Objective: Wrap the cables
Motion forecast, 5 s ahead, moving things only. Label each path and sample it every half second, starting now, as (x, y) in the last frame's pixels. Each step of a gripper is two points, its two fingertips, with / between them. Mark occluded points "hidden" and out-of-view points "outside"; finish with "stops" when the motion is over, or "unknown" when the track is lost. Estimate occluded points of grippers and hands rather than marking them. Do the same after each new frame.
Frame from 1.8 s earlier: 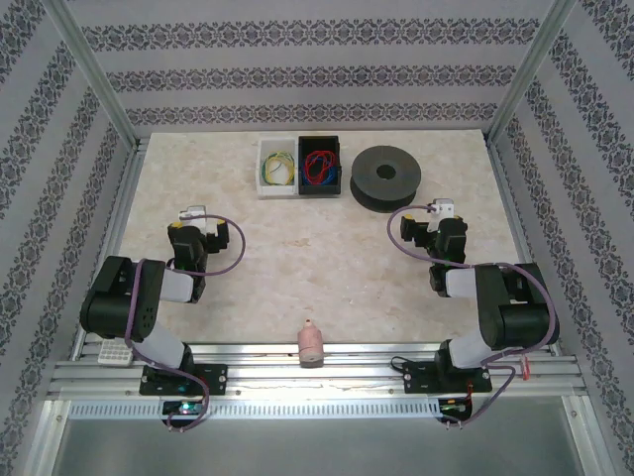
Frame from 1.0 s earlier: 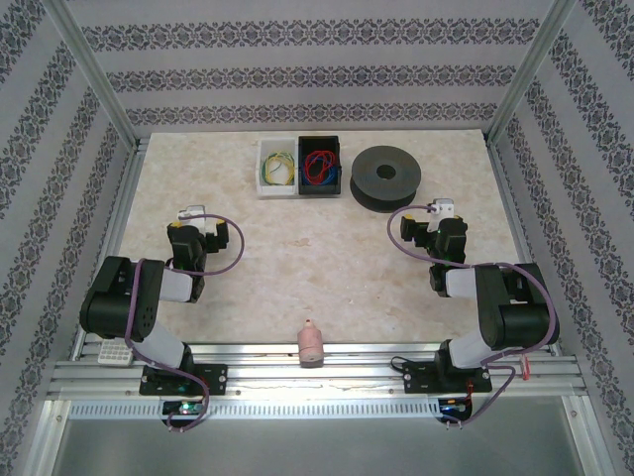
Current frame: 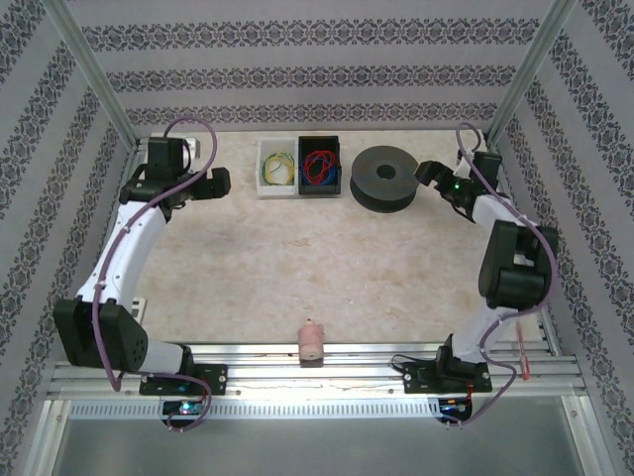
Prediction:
dark gray spool: (385, 178) (381, 178) (379, 177) (378, 177) (389, 185) (367, 206) (308, 244) (306, 251) stops
robot's left gripper: (185, 183)/(222, 180) (192, 224)/(228, 223) (192, 224)/(227, 224) (192, 227)/(227, 227) stops
robot's right gripper: (420, 171)/(442, 186) (407, 166)/(416, 178) (405, 173)/(407, 177) (406, 171)/(406, 172) (416, 173)/(416, 174) (389, 193)/(389, 193) (333, 227)/(333, 227) (336, 239)/(341, 241) (322, 169)/(350, 170) (292, 150)/(310, 156) (305, 151)/(316, 157)

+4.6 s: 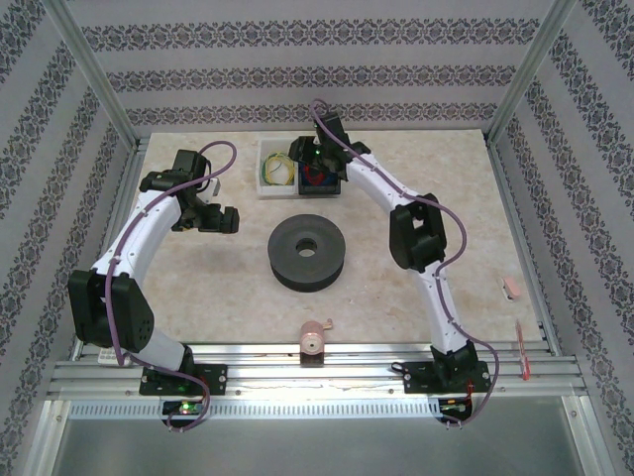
robot's right gripper: (295, 152)/(309, 158) (307, 153)/(317, 158) (311, 159)/(318, 163) (314, 162)/(319, 165) (317, 162)/(317, 162) (318, 157)/(318, 157) (311, 148)/(319, 151) (312, 159)/(322, 164) (315, 162)/(317, 163) (320, 154)/(320, 155) (318, 153)/(318, 153)

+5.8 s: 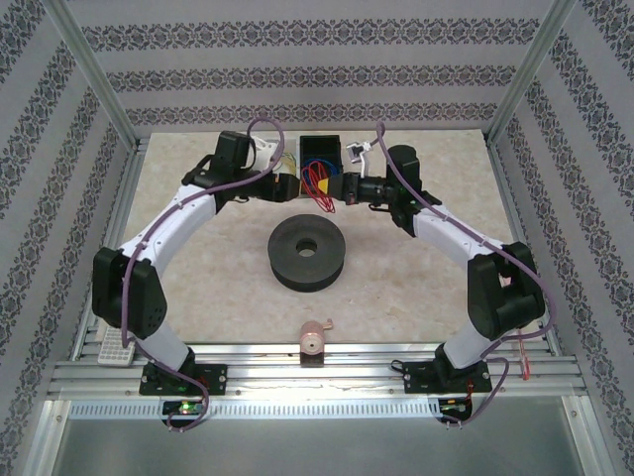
red cable: (318, 185) (307, 182) (295, 179) (292, 175) (307, 170) (327, 167) (365, 169) (371, 169) (353, 168) (340, 166) (327, 164)
robot's left gripper: (281, 185)/(299, 188) (290, 187)/(299, 191) (287, 177)/(293, 180) (288, 180)/(289, 180) (275, 179)/(275, 179) (259, 180)/(259, 180) (222, 180)/(223, 180) (222, 179)/(222, 179) (275, 176)/(283, 179) (302, 172)/(312, 177) (303, 172)/(311, 178)
robot's right gripper: (320, 185)/(320, 185) (312, 181)/(313, 181) (297, 177)/(297, 177) (297, 173)/(297, 173) (326, 164)/(326, 164) (364, 159)/(364, 159) (385, 156)/(385, 156) (383, 154)/(383, 154) (366, 139)/(366, 139) (338, 147)/(338, 147) (333, 149)/(333, 149)

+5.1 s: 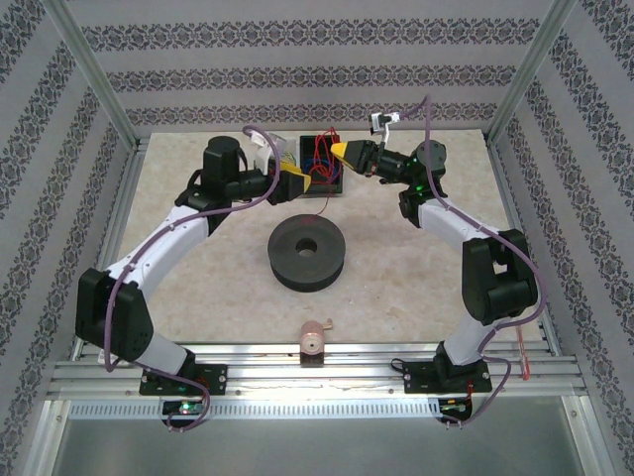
robot's right gripper: (333, 149)/(333, 149) (332, 148)/(332, 148) (322, 151)/(322, 151) (330, 145)/(329, 148) (350, 145)/(350, 148) (319, 172)/(322, 174) (316, 169)/(323, 171) (318, 169)/(320, 169) (329, 168)/(329, 168) (339, 171)/(339, 171) (389, 151)/(390, 151)

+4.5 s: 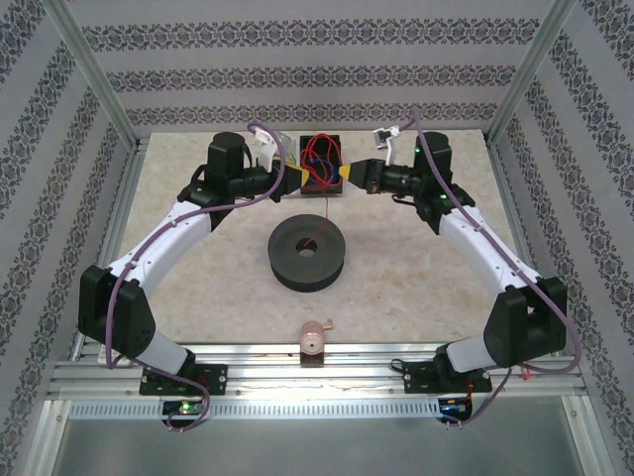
red cable: (320, 166) (317, 168) (316, 167) (322, 163) (328, 160) (334, 157) (337, 152) (339, 145) (332, 132) (332, 128) (365, 135)
robot's left gripper: (306, 174)/(306, 174) (304, 175)/(304, 175) (300, 176)/(300, 177) (307, 183)/(307, 184) (307, 183)/(307, 183) (305, 178)/(307, 180) (289, 179)/(301, 188) (317, 187)/(336, 205) (320, 177)/(341, 195) (324, 183)/(329, 186) (313, 181)/(314, 182)
robot's right gripper: (341, 170)/(342, 170) (392, 150)/(392, 150) (396, 147)/(400, 147) (347, 165)/(358, 169) (340, 163)/(340, 163) (356, 148)/(356, 148) (379, 135)/(380, 135) (355, 135)/(355, 135) (352, 125)/(352, 125) (349, 124)/(350, 124) (411, 116)/(412, 116)

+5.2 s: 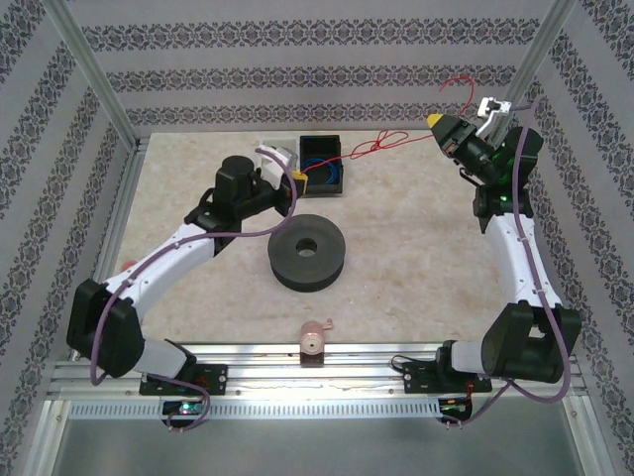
red cable: (384, 141) (372, 143) (361, 146) (349, 149) (347, 136) (345, 124) (333, 122) (318, 124) (298, 130) (284, 138) (280, 141)
robot's left gripper: (304, 178)/(304, 179) (253, 172)/(253, 172) (223, 169)/(224, 169) (193, 169)/(193, 169) (194, 141)/(194, 141) (245, 121)/(245, 121) (178, 127)/(178, 127) (103, 125)/(104, 125) (86, 137)/(86, 137) (63, 135)/(63, 135) (62, 137)/(62, 137)
robot's right gripper: (432, 118)/(432, 118) (456, 123)/(457, 124) (476, 128)/(476, 128) (510, 132)/(511, 133) (453, 127)/(453, 128) (380, 126)/(380, 127) (506, 77)/(506, 78) (503, 111)/(503, 112) (460, 122)/(460, 123) (440, 137)/(440, 138) (435, 149)/(435, 149)

